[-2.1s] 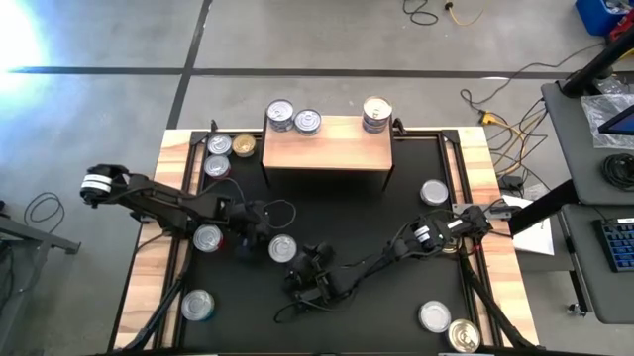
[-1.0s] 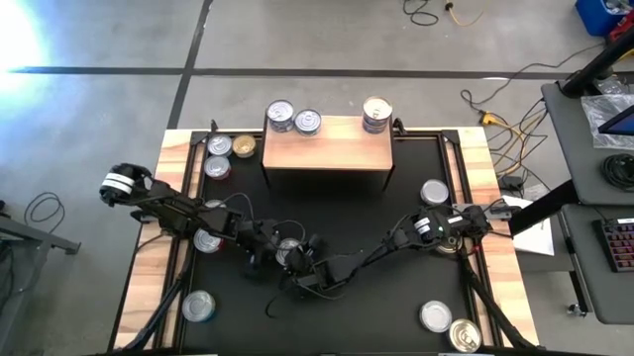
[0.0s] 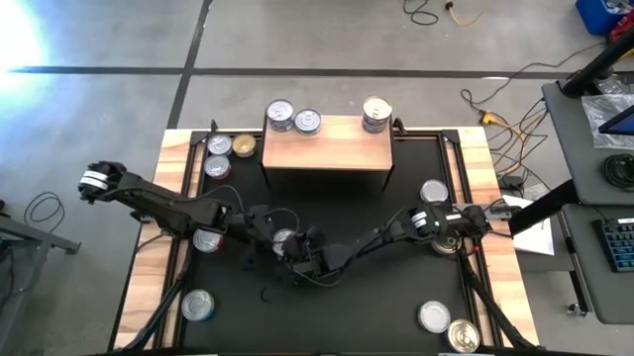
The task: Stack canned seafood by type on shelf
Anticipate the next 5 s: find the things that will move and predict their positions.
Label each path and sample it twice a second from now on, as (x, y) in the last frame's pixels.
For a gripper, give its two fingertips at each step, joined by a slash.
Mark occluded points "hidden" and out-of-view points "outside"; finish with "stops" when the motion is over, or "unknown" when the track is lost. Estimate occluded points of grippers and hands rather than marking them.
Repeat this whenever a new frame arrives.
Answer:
silver can with green label: (285, 243) (290, 222) (300, 168) (308, 125) (308, 117) stops
left gripper: (276, 244)/(274, 248) (260, 184)/(260, 188) (258, 178)/(258, 181) (256, 168)/(256, 171) (260, 147)/(260, 150) (264, 139)/(264, 142) (266, 135)/(266, 138) (268, 131)/(268, 134) (268, 130)/(268, 133) (267, 128)/(267, 131) (271, 122)/(271, 125)
right gripper: (278, 254)/(296, 233) (283, 234)/(302, 213) (292, 181)/(310, 160) (299, 136)/(317, 118) (300, 128)/(316, 110) stops

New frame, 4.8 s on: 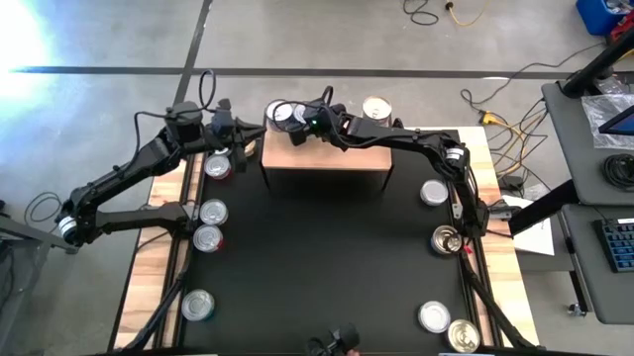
left gripper: (266, 128)/(266, 131) (279, 114)/(279, 117) (295, 102)/(294, 105) (301, 103)/(300, 106) (304, 106)/(303, 109) (302, 109)/(300, 112) (301, 111)/(299, 114) (301, 110)/(299, 113) (302, 109)/(300, 112) (300, 107)/(298, 110) (288, 99)/(287, 102)

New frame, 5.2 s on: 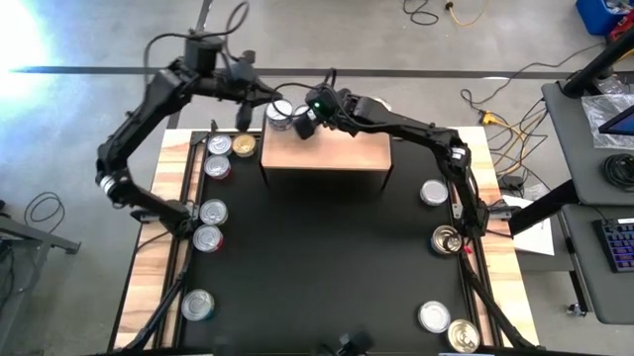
silver pull-tab can: (220, 145) (220, 145) (220, 145) (220, 145) hidden (220, 145) (220, 146) (221, 147) (219, 162) (217, 189) (221, 216)
silver can with red label: (217, 167) (217, 167) (217, 167) (217, 167) (217, 167) (217, 167) (217, 167) (217, 167) (215, 184) (212, 211) (208, 231)
silver pull-tab can: (213, 213) (213, 213) (213, 213) (213, 213) (213, 213) (213, 213) (213, 213) (213, 213) (213, 213) (218, 234) (226, 247)
silver can with red label: (208, 238) (208, 238) (208, 238) (208, 238) (208, 238) (208, 238) (208, 238) (208, 238) (208, 238) (205, 258) (203, 265)
left gripper: (283, 96)/(282, 99) (265, 110)/(264, 113) (260, 119)/(259, 122) (258, 136)/(257, 139) (249, 147)/(248, 151) (231, 139)/(231, 143) (224, 135)/(224, 139) (228, 137)/(228, 141) (228, 149)/(228, 152) (228, 176)/(228, 180) (236, 212)/(234, 216)
right gripper: (302, 129)/(310, 106) (302, 129)/(310, 106) (302, 128)/(311, 106) (303, 126)/(312, 103) (299, 121)/(311, 95) (297, 120)/(309, 92) (301, 130)/(309, 100) (307, 144)/(311, 113) (312, 148)/(315, 117) (329, 154)/(332, 121) (344, 198)/(344, 167)

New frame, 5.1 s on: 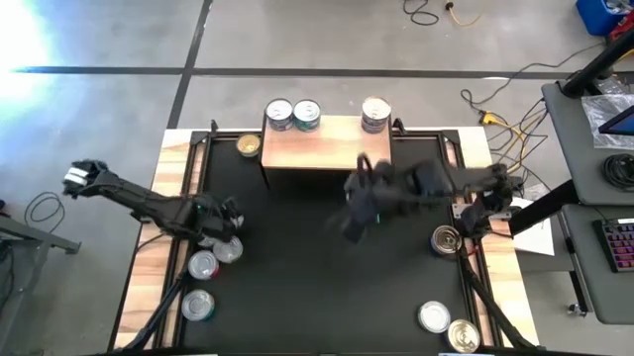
small gold can: (249, 146) (249, 146) (249, 146) (249, 146) (249, 146) (249, 146) (248, 154) (240, 181) (250, 215) (248, 221) (248, 226)
silver pull-tab can: (222, 222) (224, 246) (227, 270) (228, 280) stops
silver pull-tab can: (228, 249) (227, 275) (227, 300) (227, 311) stops
left gripper: (238, 220)/(236, 223) (237, 243)/(235, 246) (236, 266)/(233, 269) (227, 215)/(226, 218) (220, 141)/(221, 145) (235, 138)/(236, 142) (245, 144)/(245, 147) (243, 168)/(243, 172) (244, 207)/(244, 212) (240, 213)/(240, 217) (240, 219)/(239, 222)
right gripper: (347, 209)/(346, 178) (349, 224)/(346, 194) (351, 239)/(346, 209) (347, 235)/(342, 205) (342, 222)/(338, 192) (345, 219)/(341, 190) (347, 217)/(343, 187) (349, 215)/(345, 185) (344, 219)/(336, 190) (348, 227)/(339, 198) (352, 234)/(341, 205)

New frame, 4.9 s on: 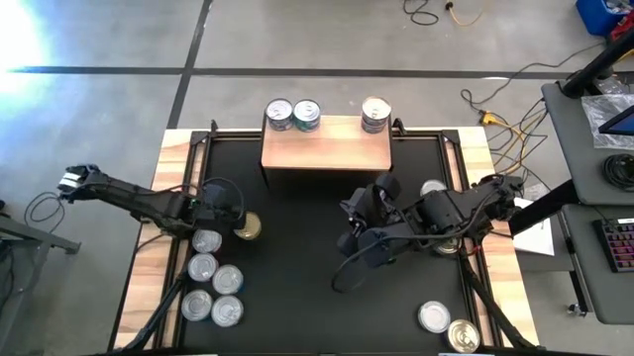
small gold can: (248, 225) (249, 227) (280, 231) (313, 236) (346, 240) (342, 244) (331, 247) (310, 260) (315, 271) (318, 279) (317, 279)
left gripper: (238, 218)/(237, 222) (247, 221)/(246, 225) (257, 238)/(255, 241) (267, 255)/(265, 259) (277, 272)/(274, 276) (278, 272)/(275, 276) (279, 272)/(276, 276) (283, 272)/(281, 276) (299, 270)/(296, 275) (309, 270)/(307, 275) (308, 273)/(305, 278)
right gripper: (352, 233)/(341, 204) (354, 236)/(343, 207) (353, 240)/(345, 216) (353, 243)/(347, 226) (353, 247)/(349, 235) (349, 252)/(342, 235) (341, 256)/(332, 235) (321, 266)/(314, 250) (325, 276)/(317, 260) (325, 284)/(320, 268) (319, 289)/(325, 269)

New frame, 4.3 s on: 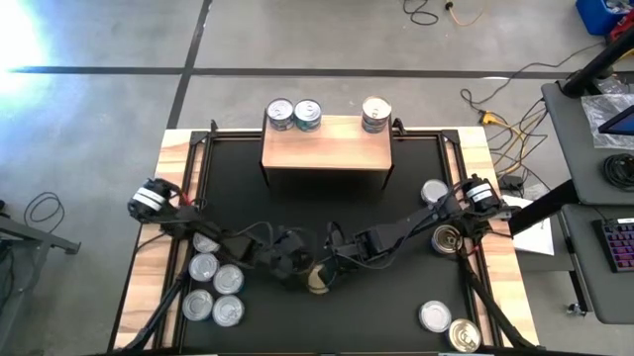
small gold can: (318, 279) (317, 279) (316, 279) (314, 277) (308, 266) (306, 259) stops
left gripper: (310, 269)/(307, 274) (308, 272)/(306, 277) (307, 275)/(304, 280) (304, 277)/(302, 280) (294, 269)/(291, 273) (262, 260)/(259, 264) (258, 266)/(255, 270) stops
right gripper: (327, 283)/(319, 267) (321, 287)/(323, 269) (316, 292)/(327, 271) (309, 294)/(329, 270) (305, 283)/(322, 258) (325, 274)/(327, 247) (322, 272)/(324, 244) (317, 271)/(320, 244) (316, 271)/(318, 244) (361, 276)/(361, 248) (363, 291)/(369, 265)

